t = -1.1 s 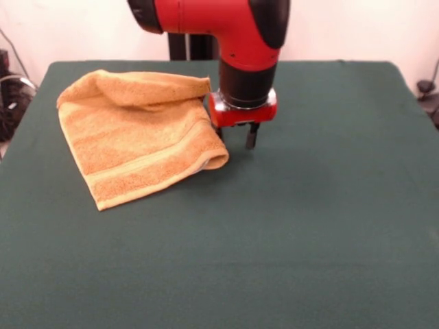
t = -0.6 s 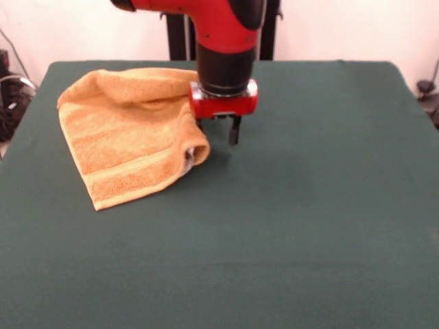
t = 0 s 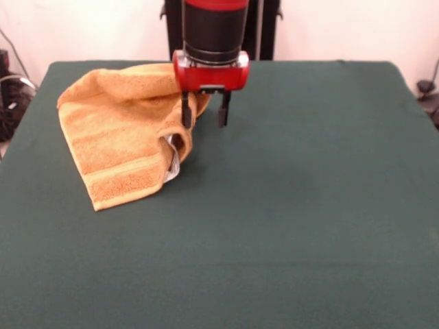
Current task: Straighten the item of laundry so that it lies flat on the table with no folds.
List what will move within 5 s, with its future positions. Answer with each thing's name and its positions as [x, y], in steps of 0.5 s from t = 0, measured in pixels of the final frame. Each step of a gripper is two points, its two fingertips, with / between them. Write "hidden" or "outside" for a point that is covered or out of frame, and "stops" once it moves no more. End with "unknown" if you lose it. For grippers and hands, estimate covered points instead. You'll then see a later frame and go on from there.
orange towel: [128, 127] [129, 128] [130, 131] [129, 132] [128, 131] [127, 130] [126, 130] [130, 130] [140, 130] [163, 136] [187, 141]
gripper: [222, 126]/[196, 127] [216, 132]/[189, 133] [210, 172]/[185, 173] [209, 175]/[183, 176] [190, 176]/[188, 176] [173, 178]/[173, 178] [174, 178]/[174, 178] [189, 175]/[189, 175] [228, 166]/[228, 166] [259, 165]/[259, 165] [300, 174]/[300, 174]

